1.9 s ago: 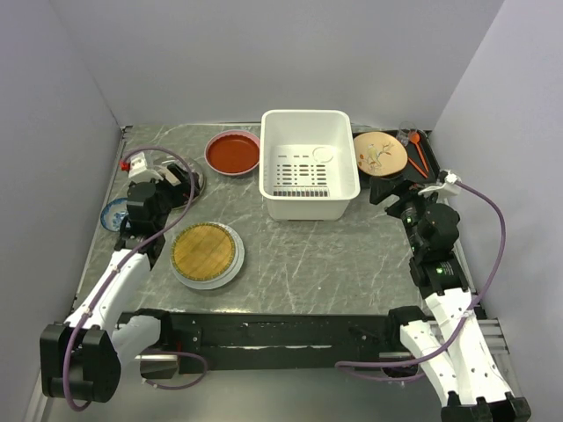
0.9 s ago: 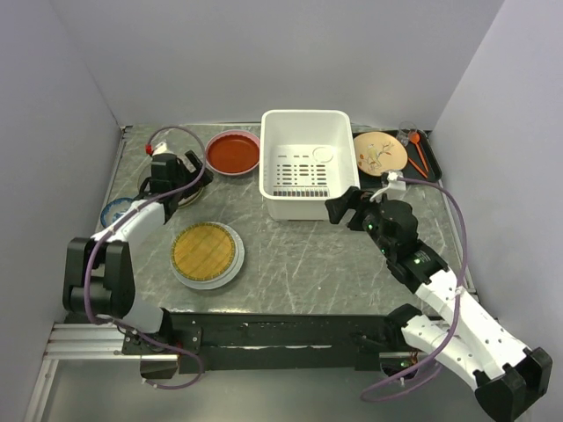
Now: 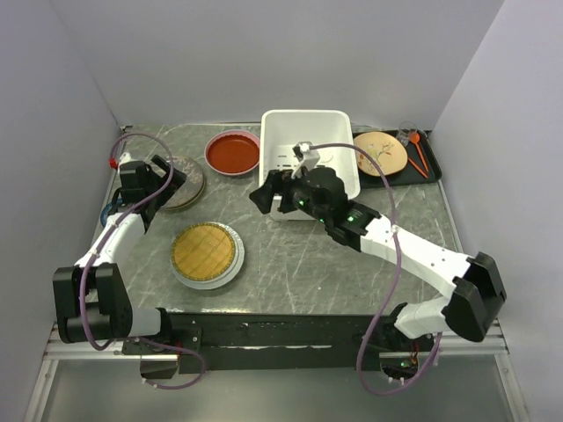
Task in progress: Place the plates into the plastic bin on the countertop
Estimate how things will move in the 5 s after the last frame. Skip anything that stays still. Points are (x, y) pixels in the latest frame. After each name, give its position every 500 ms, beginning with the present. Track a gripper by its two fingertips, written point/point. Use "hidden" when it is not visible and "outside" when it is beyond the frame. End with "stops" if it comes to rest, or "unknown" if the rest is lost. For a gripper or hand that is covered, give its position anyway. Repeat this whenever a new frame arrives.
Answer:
robot's left gripper: (166, 195)/(184, 175) (159, 196)/(177, 174) (166, 196)/(180, 174) (168, 211)/(178, 192) (170, 206)/(178, 190) (170, 201)/(179, 185) (169, 202)/(178, 185) (173, 208)/(182, 192) (175, 211)/(182, 197) (174, 209)/(181, 195) (177, 203)/(183, 190)
robot's right gripper: (251, 194)/(276, 189) (233, 195)/(257, 189) (229, 192)/(252, 186) (228, 197)/(250, 191) (234, 193)/(256, 188) (235, 191)/(257, 186) (234, 193)/(255, 188) stops

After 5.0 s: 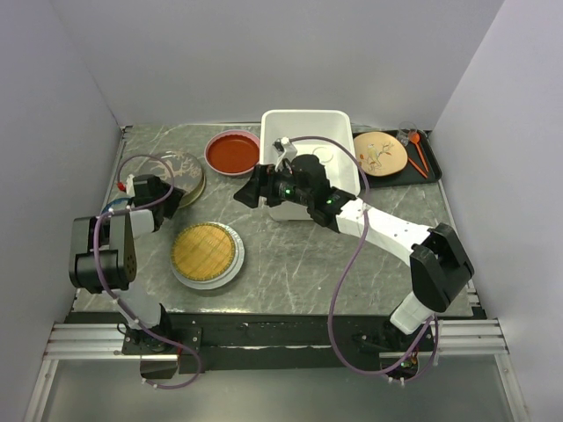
grey reindeer plate: (171, 175) (171, 172) (172, 169) (173, 170) (174, 172) (174, 181) (173, 188) (174, 187) (176, 186) (184, 188) (193, 190)
robot's left gripper: (177, 203)/(184, 191) (179, 200)/(183, 191) (181, 195)/(182, 190) (179, 192)/(179, 190) (175, 196)/(175, 195) (171, 203)/(171, 202) (169, 208)/(170, 207) (170, 210)/(170, 208) (172, 208)/(172, 207) (174, 207)/(174, 205) (181, 211)/(181, 210)
robot's right gripper: (235, 195)/(256, 191) (235, 196)/(255, 193) (235, 197)/(255, 193) (235, 198)/(254, 194) (234, 197)/(254, 194) (232, 196)/(250, 193) (206, 202)/(225, 200) (186, 198)/(205, 200) (186, 208)/(204, 212) (186, 205)/(203, 209) (188, 209)/(204, 213)

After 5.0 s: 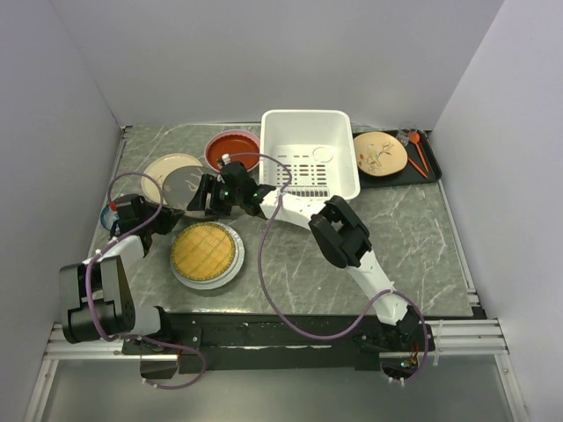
robot's left gripper: (181, 211)/(181, 210) (181, 215)/(181, 214) (178, 220)/(181, 210) (178, 218)/(182, 208) (181, 208)/(183, 202) (183, 205)/(185, 201) (178, 200)/(179, 197) (175, 203)/(176, 201) (172, 204)/(173, 202) (166, 202)/(167, 200) (173, 194)/(174, 193)
robot's right gripper: (188, 209)/(205, 213) (189, 211)/(206, 214) (190, 216)/(207, 219) (189, 216)/(206, 220) (191, 217)/(210, 220) (194, 205)/(215, 204) (201, 209)/(223, 208) (207, 206)/(228, 205) (221, 210)/(242, 210) (203, 190)/(223, 189) (225, 189)/(243, 192)

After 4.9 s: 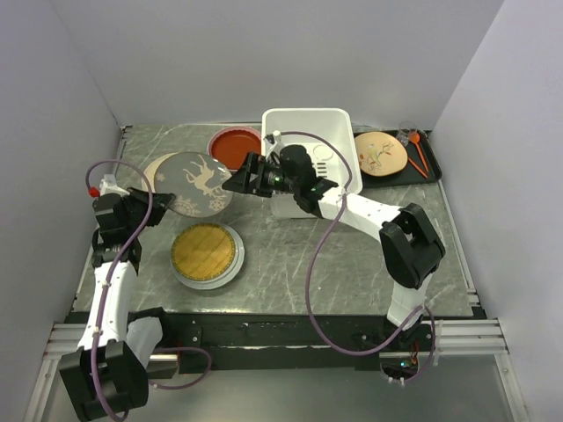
grey reindeer plate: (194, 185) (201, 182) (206, 182) (212, 187) (213, 191) (223, 201) (245, 207) (248, 196) (257, 172) (281, 153) (292, 144)
robot's left gripper: (171, 195)/(172, 194) (176, 191)/(177, 190) (181, 191)/(182, 190) (187, 194)/(188, 194) (188, 198)/(189, 197) (176, 202)/(188, 192) (173, 200)/(186, 187) (171, 211)/(185, 193) (176, 220)/(189, 202) (179, 222)/(192, 205) (179, 224)/(192, 207)
robot's right gripper: (223, 186)/(241, 189) (233, 197)/(250, 201) (226, 193)/(239, 197) (227, 195)/(237, 199) (232, 195)/(232, 195) (235, 202)/(236, 203) (262, 209)/(263, 210) (265, 198)/(266, 199) (274, 176)/(276, 177) (297, 161)/(299, 162) (308, 153)/(310, 155)

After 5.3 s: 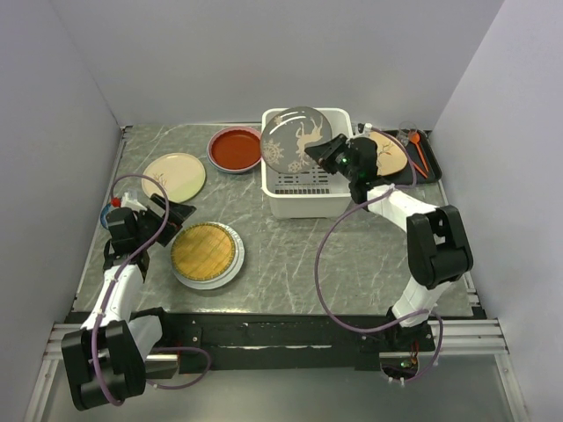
grey reindeer plate: (296, 140) (299, 138) (308, 141) (302, 148) (297, 156) (295, 165) (295, 168) (296, 171) stops
robot's left gripper: (181, 225)/(193, 207) (181, 225)/(193, 207) (181, 225)/(193, 207) (180, 225)/(194, 208) (180, 225)/(194, 208) (181, 226)/(194, 209) (181, 226)/(194, 209) (181, 226)/(194, 209) (180, 227)/(194, 210) (179, 227)/(193, 209) (166, 215)/(180, 195)
robot's right gripper: (307, 149)/(309, 151) (311, 147)/(312, 148) (318, 150)/(319, 151) (310, 145)/(312, 147) (308, 160)/(310, 162) (305, 168)/(308, 170) (303, 173)/(312, 177) (303, 173)/(321, 180) (306, 164)/(328, 172) (312, 156)/(336, 164) (309, 152)/(334, 159)

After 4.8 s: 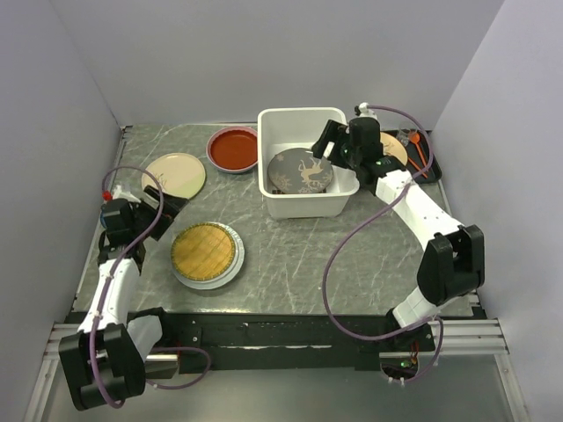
cream and green plate with twig motif: (174, 178) (174, 178) (174, 178) (177, 175) (181, 172) (184, 174) (186, 178) (189, 185) stops
robot's left gripper: (172, 219)/(186, 200) (167, 218)/(178, 199) (168, 214)/(176, 196) (168, 207)/(175, 193) (173, 197)/(173, 196) (172, 194)/(172, 194) (168, 196)/(168, 196) (170, 201)/(170, 201) (169, 195)/(169, 195) (169, 207)/(173, 197) (163, 205)/(170, 192)
robot's right gripper: (313, 148)/(337, 157) (298, 155)/(323, 160) (292, 165)/(316, 168) (289, 167)/(313, 170) (289, 169)/(313, 171) (287, 170)/(310, 172) (285, 171)/(308, 173) (266, 183)/(288, 182) (222, 196)/(242, 194) (192, 196)/(213, 195) (206, 201)/(229, 200)

